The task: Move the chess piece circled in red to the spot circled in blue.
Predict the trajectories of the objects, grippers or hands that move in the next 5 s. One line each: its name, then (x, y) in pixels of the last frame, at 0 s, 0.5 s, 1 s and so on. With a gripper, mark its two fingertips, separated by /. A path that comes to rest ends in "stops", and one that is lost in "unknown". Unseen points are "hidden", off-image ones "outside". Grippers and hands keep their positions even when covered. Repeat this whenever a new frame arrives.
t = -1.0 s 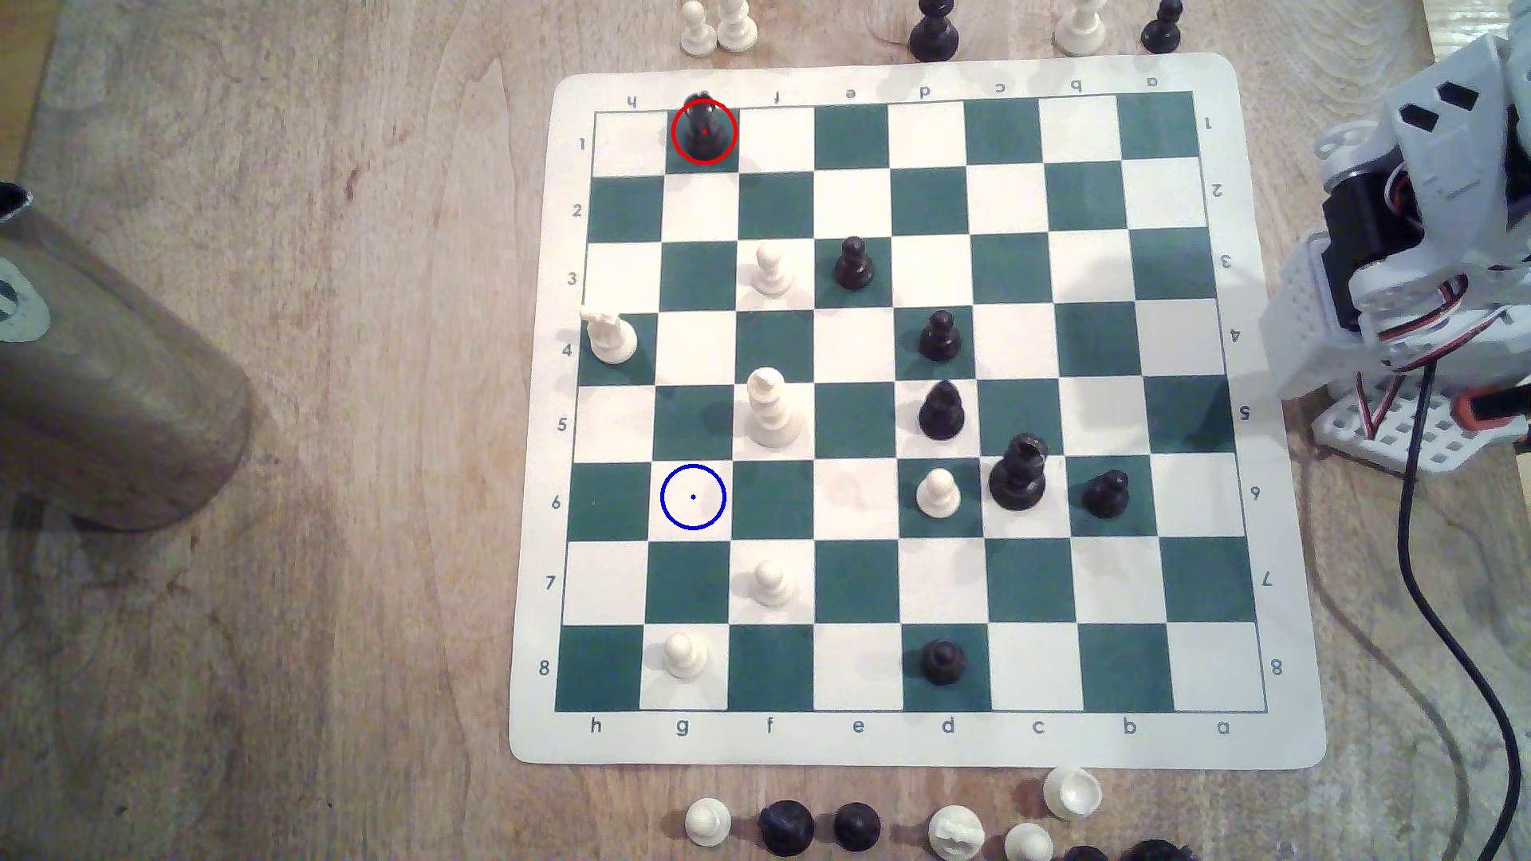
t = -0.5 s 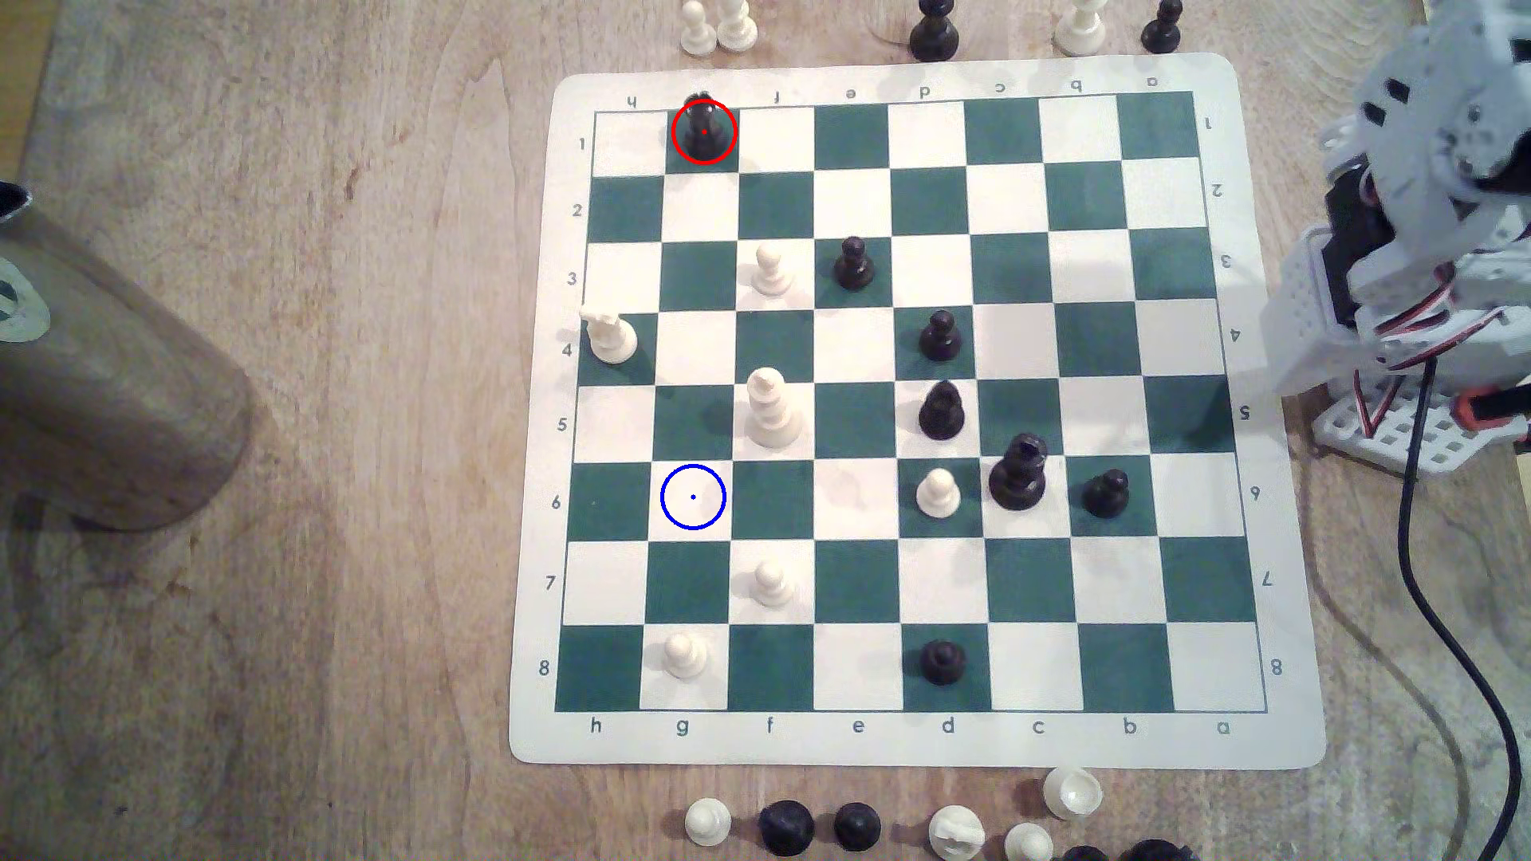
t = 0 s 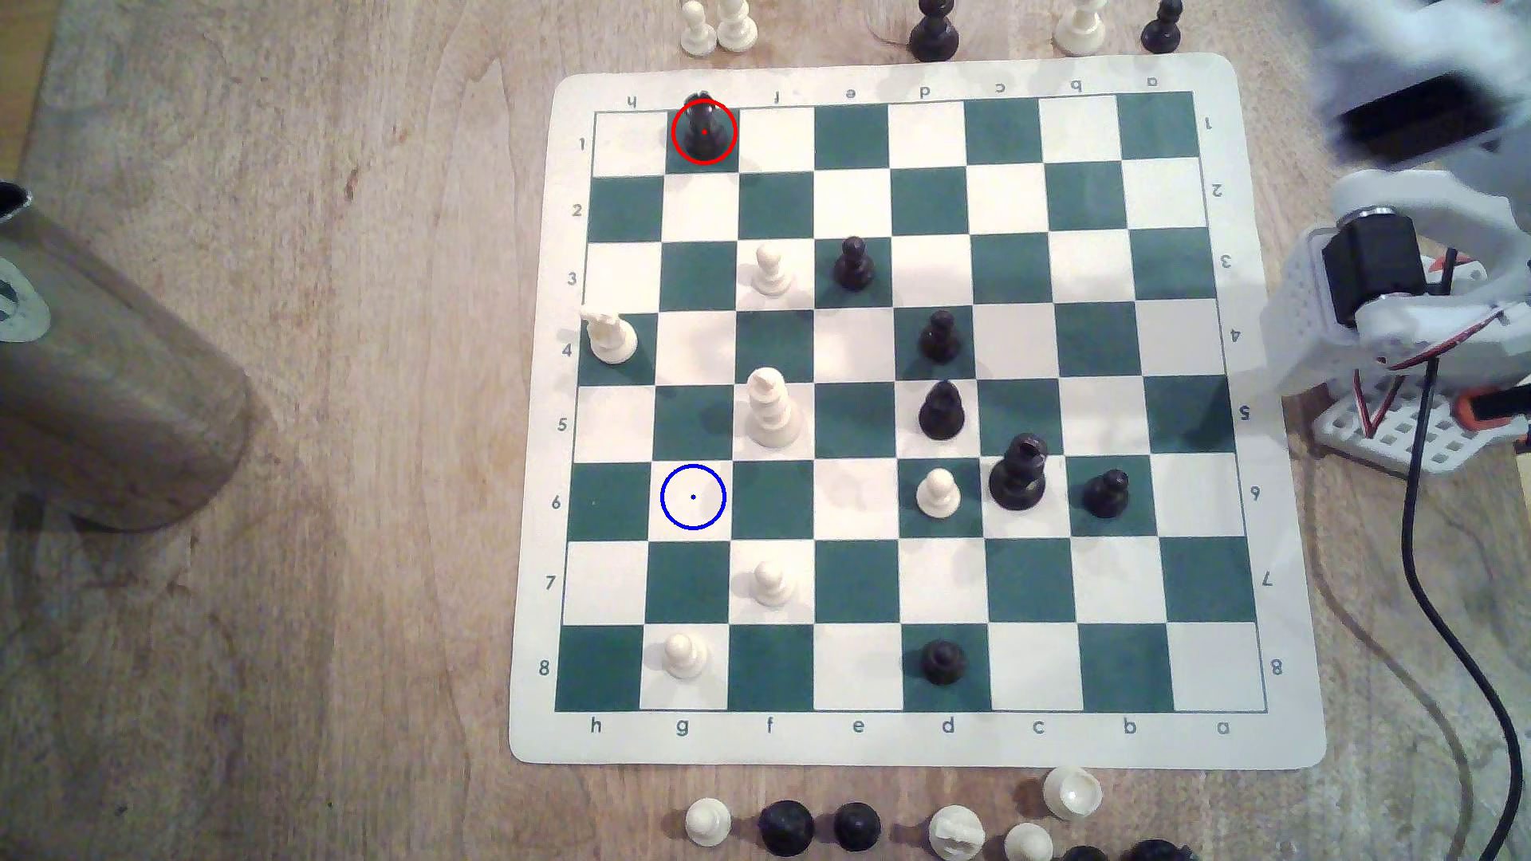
white gripper with orange tips: outside (995, 102)/(1009, 141) (928, 170)/(937, 195) (821, 179)/(828, 205) (743, 171)/(752, 196) (725, 150)/(729, 182) (708, 130)/(707, 168) (701, 118)/(697, 164) (701, 110)/(699, 161) (699, 108)/(699, 149) (698, 107)/(698, 141)

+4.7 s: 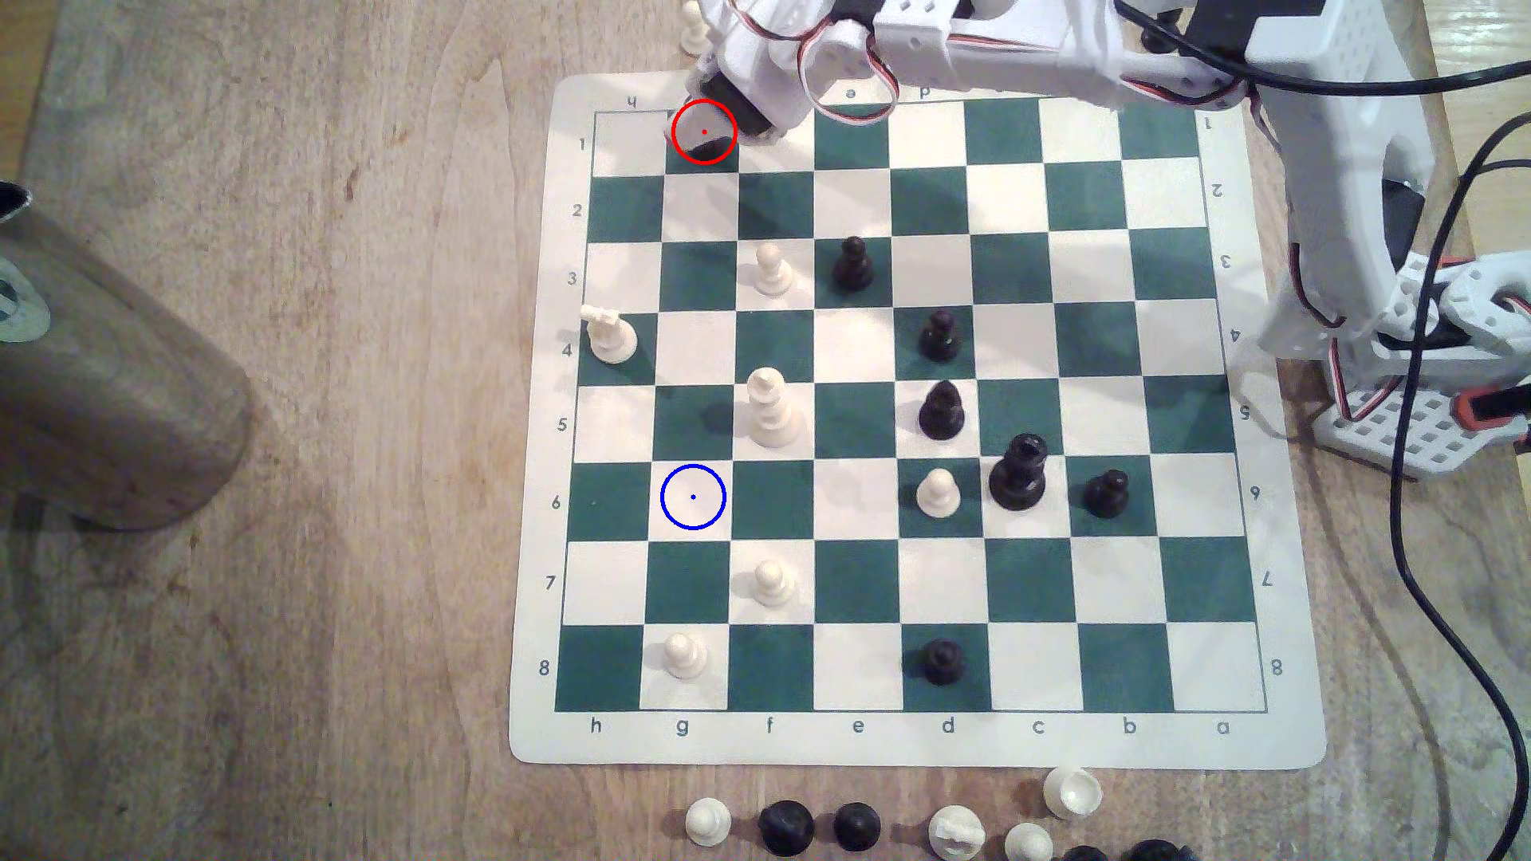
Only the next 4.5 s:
black chess piece: (703, 127) (703, 127) (703, 127) (678, 127) (659, 301) (670, 434) (691, 481) stops
white gripper with orange tips: (698, 108)/(698, 144) (698, 107)/(698, 140) (698, 106)/(698, 136) (669, 108)/(669, 142) (648, 277)/(647, 327) (658, 404)/(660, 458) (675, 447)/(684, 500) (672, 449)/(682, 506) stops

